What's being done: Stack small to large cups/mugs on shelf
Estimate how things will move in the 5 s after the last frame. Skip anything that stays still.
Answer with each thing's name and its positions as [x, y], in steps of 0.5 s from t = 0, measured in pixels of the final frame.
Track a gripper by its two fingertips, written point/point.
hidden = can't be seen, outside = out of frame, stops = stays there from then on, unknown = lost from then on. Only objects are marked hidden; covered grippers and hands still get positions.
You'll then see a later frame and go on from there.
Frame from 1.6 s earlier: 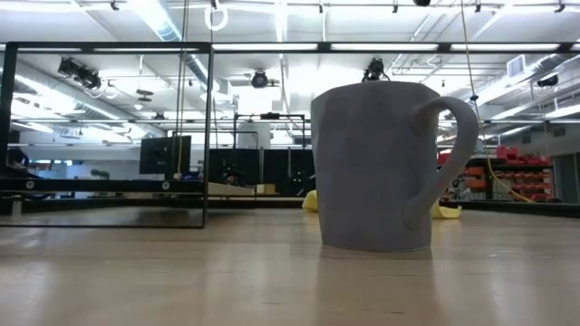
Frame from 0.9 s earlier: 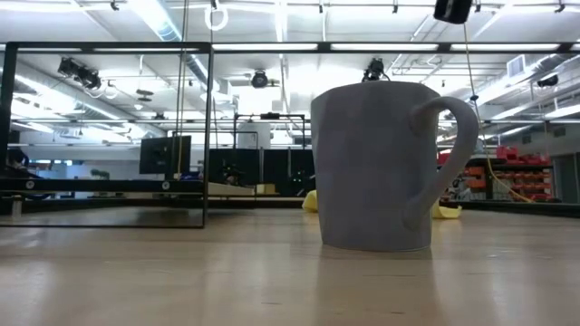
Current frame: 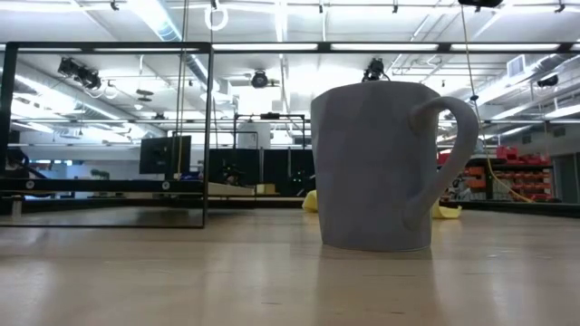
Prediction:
clear glass mug: hidden hidden hidden hidden hidden [4, 147] [5, 146] [12, 114] [23, 34] hidden hidden
robot's right gripper: outside outside/[487, 1] [524, 0]/[518, 21] [527, 14]/[520, 32] [523, 16]/[516, 34] [523, 16]/[516, 33] [523, 16]/[516, 33] [522, 16]/[514, 34] [521, 17]/[515, 33] [521, 18]/[515, 32] [521, 11]/[517, 25]

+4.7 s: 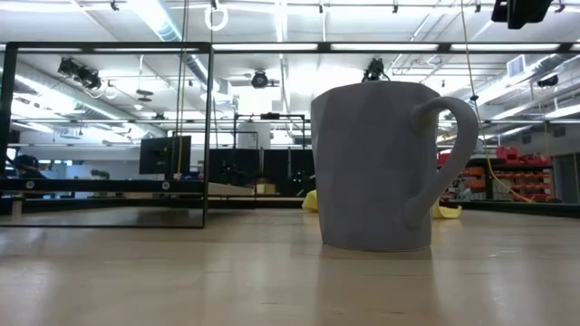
clear glass mug: hidden hidden hidden [202, 122] [207, 147] [209, 163] [210, 164] [212, 164] stops
robot's left gripper: outside [203, 24]/[203, 24] [194, 78]/[194, 78] [202, 124]/[202, 124] [199, 146]/[199, 146] [197, 154]/[197, 154] [197, 154]/[197, 154] [195, 154]/[200, 154] [195, 107]/[200, 105] [155, 41]/[159, 36] [119, 12]/[122, 7]
robot's right gripper: [521, 16]/[515, 30] [519, 11]/[515, 25] [474, 31]/[475, 42] [454, 42]/[458, 52] [454, 42]/[457, 52] [453, 43]/[456, 53] [453, 43]/[456, 52] [453, 43]/[456, 52] [456, 41]/[459, 51] [545, 33]/[547, 44] outside

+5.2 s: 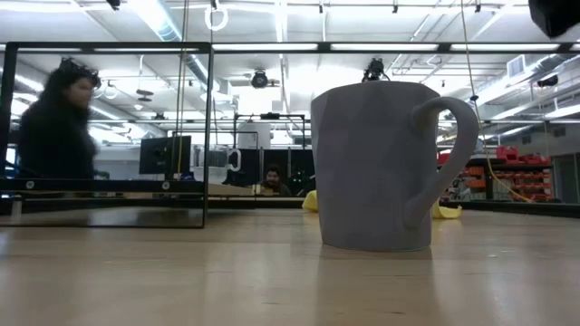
mint green mug: hidden hidden hidden hidden hidden hidden [509, 45] [369, 66] [293, 92] [288, 120] [298, 149]
robot's left gripper: [115, 6]/[118, 1] [113, 4]/outside [113, 4]/outside [115, 5]/outside [115, 4]/outside [116, 4]/[118, 1] [124, 7]/[125, 4] [123, 3]/[124, 2] [124, 7]/[124, 6] [133, 20]/[133, 20] [145, 38]/[146, 38]
robot's right gripper: outside outside outside outside outside outside [497, 55]/[497, 55] [362, 70]/[362, 70] [292, 91]/[292, 91] [294, 119]/[294, 119] [302, 143]/[302, 144]

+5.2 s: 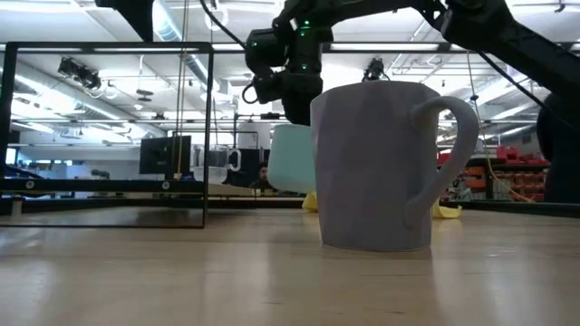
mint green mug: [297, 159] [297, 178] [296, 185] [296, 185] [296, 185] [296, 185] [296, 185] [301, 185] [302, 184] [290, 167] [272, 140]
robot's left gripper: [149, 43]/[149, 43] [149, 44]/[150, 43] [148, 44]/[150, 43] [162, 41]/[164, 39] [217, 84]/[218, 82] [257, 120]/[262, 117] [267, 144]/[271, 142] [275, 158]/[279, 156] [277, 164]/[281, 162] [280, 165]/[281, 164] [279, 141]/[280, 141]
robot's right gripper: [301, 151]/[301, 151] [300, 168]/[300, 168] [299, 168]/[299, 169] [300, 112]/[301, 114] [349, 22]/[350, 26] [438, 31]/[443, 39] [461, 57]/[466, 64] [454, 62]/[460, 69] [451, 61]/[457, 69] [448, 59]/[454, 68] [437, 64]/[443, 70]

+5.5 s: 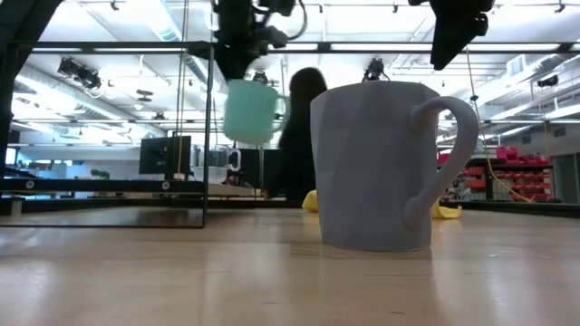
mint green mug: [254, 112] [231, 129] [208, 145] [193, 152] stops
robot's left gripper: [231, 95]/[232, 95] [191, 106]/[192, 106] [182, 128]/[183, 128] [175, 134]/[176, 134] [168, 133]/[170, 133] [167, 133]/[171, 133] [167, 113]/[173, 112] [157, 67]/[162, 64] [146, 43]/[148, 40] [157, 31]/[159, 26] [157, 31]/[159, 27]
robot's right gripper: [435, 65]/[438, 70] [433, 58]/[436, 63] [432, 57]/[435, 63] [432, 58]/[435, 63] [432, 58]/[435, 63] [432, 58]/[435, 63] [433, 57]/[436, 63] [473, 11]/[478, 26] [467, 37]/[479, 58] [449, 97]/[461, 110] [459, 59]/[470, 82]

